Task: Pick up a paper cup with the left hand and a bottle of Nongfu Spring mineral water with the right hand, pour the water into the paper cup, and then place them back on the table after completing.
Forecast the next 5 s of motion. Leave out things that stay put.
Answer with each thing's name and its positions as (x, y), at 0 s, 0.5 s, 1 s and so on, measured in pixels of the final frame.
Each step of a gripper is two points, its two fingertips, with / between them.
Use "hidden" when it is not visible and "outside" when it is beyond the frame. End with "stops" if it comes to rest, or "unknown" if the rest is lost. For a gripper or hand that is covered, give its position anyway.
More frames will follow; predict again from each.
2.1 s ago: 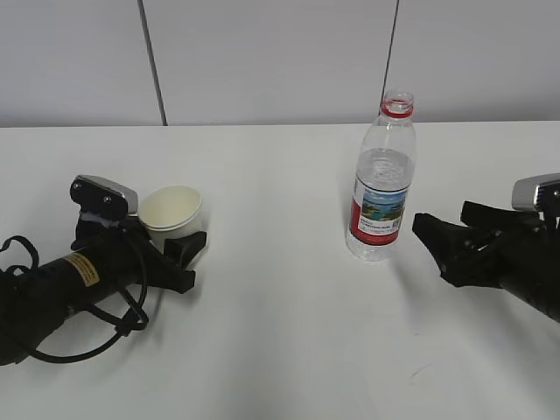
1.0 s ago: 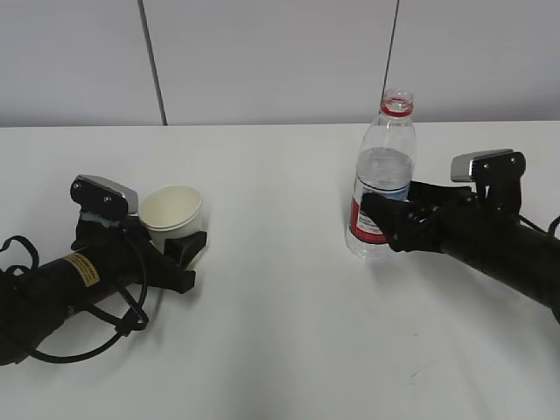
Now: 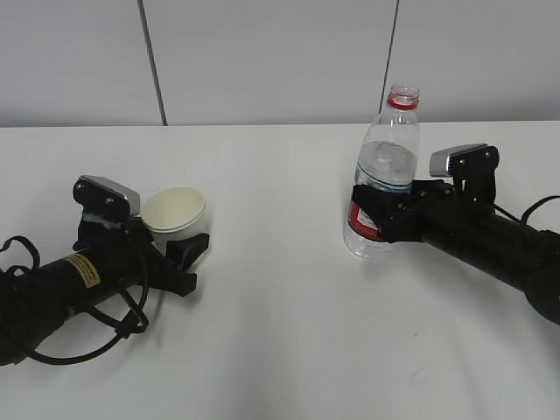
white paper cup: (179, 226) (209, 227) (238, 229) (267, 231) (271, 226) (273, 220) (275, 215) (274, 217) stops
clear water bottle with red label: (383, 176) (383, 172) (383, 168) (382, 165) (378, 161) (373, 158) (368, 154) (367, 149) (366, 144) stops
robot's left gripper: (179, 228)/(204, 240) (198, 240)/(219, 253) (237, 248)/(257, 265) (274, 231)/(293, 249) (279, 232)/(298, 250) (281, 220)/(300, 237) (278, 216)/(297, 232) (276, 218)/(296, 234) stops
robot's right gripper: (359, 196)/(382, 188) (360, 196)/(381, 187) (371, 197)/(393, 183) (371, 193)/(391, 173) (372, 186)/(389, 162) (362, 174)/(374, 147) (364, 168)/(372, 139) (369, 165)/(375, 135) (365, 155)/(368, 124) stops

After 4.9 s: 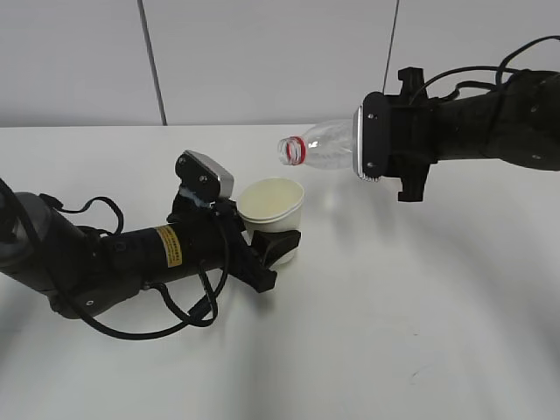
robot's right gripper: (367, 155)/(367, 124) (369, 153)/(368, 122) (369, 151)/(367, 120) (370, 150)/(367, 119) (371, 150)/(367, 120) (371, 150)/(367, 120) (371, 147)/(367, 117) (371, 142)/(367, 112) stops

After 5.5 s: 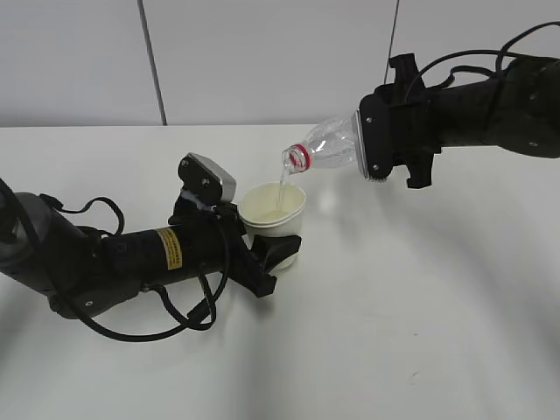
white paper cup: (274, 226) (274, 226) (274, 227) (274, 227) (271, 224) (266, 220) (259, 212) (242, 204) (208, 196) (177, 187) (170, 190)
clear water bottle with red label: (367, 134) (366, 131) (365, 130) (364, 130) (363, 122) (363, 112) (366, 106) (368, 104) (370, 99) (365, 96) (363, 95)
robot's left gripper: (276, 225)/(295, 242) (276, 225)/(295, 242) (276, 226)/(296, 242) (276, 225)/(296, 243) (275, 224)/(294, 240) (270, 218)/(290, 233) (263, 213)/(284, 225) (244, 205)/(265, 216) (209, 197)/(230, 206) (179, 189)/(201, 196) (170, 193)/(192, 200)
robot's right gripper: (371, 142)/(366, 112) (370, 138)/(365, 108) (370, 138)/(365, 108) (368, 138)/(366, 107) (367, 139)/(372, 109) (358, 134)/(375, 111) (354, 130)/(376, 113) (353, 129)/(376, 114) (355, 123)/(378, 110) (351, 120)/(374, 108) (350, 119)/(374, 107)

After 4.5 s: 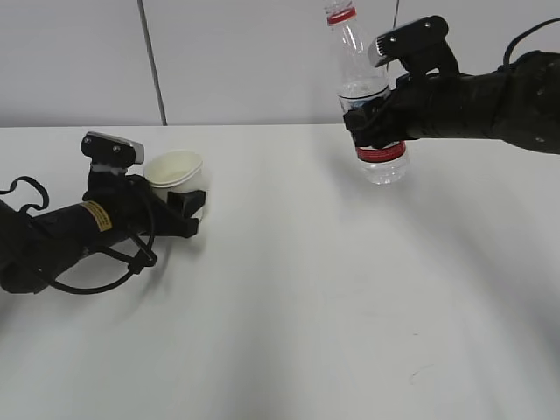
clear water bottle with red label: (365, 96) (363, 96) (362, 94) (362, 94) (362, 101) (361, 111) (361, 121) (354, 134) (344, 148) stops
robot's left gripper: (180, 189)/(202, 196) (170, 193)/(192, 200) (170, 193)/(192, 200) (164, 194)/(192, 202) (158, 198)/(189, 206) (143, 215)/(175, 222) (136, 234)/(168, 241) (136, 230)/(169, 238) (128, 225)/(162, 234) stops
robot's right gripper: (351, 120)/(375, 108) (350, 119)/(374, 107) (349, 118)/(373, 106) (349, 118)/(372, 106) (348, 118)/(371, 106) (346, 131)/(368, 121) (349, 141)/(370, 131) (329, 162)/(348, 153) (326, 168)/(344, 159) (323, 171)/(341, 162) (321, 171)/(343, 161)

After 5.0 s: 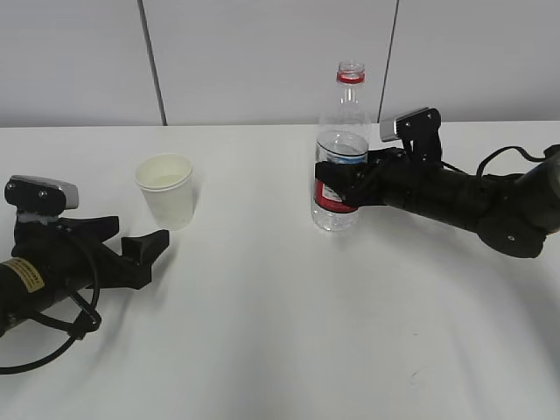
clear water bottle with red label: (342, 151) (342, 155) (351, 158) (355, 162) (357, 165) (357, 166) stops
robot's right gripper: (321, 171)/(343, 161) (317, 175)/(344, 162) (331, 184)/(358, 172) (331, 185)/(358, 172) (335, 193)/(364, 179) (335, 196)/(365, 181) (331, 206)/(360, 189) (346, 212)/(376, 194) (353, 233)/(376, 216) (386, 213)/(412, 199) (413, 181)/(444, 168)

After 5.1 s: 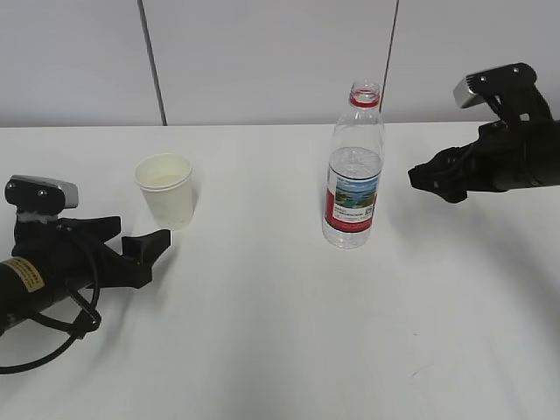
robot's left gripper: (129, 226)/(163, 234) (105, 181)/(141, 188) (59, 183)/(100, 187) (20, 195)/(67, 194) outside/(29, 181) outside outside outside stops
robot's right gripper: (415, 179)/(446, 165) (431, 165)/(465, 152) (441, 148)/(478, 135) (441, 147)/(479, 135) (442, 147)/(479, 135) (445, 145)/(483, 134) (449, 140)/(488, 129) (449, 140)/(488, 130) (449, 139)/(488, 129) (454, 138)/(494, 129) (462, 115)/(504, 110)

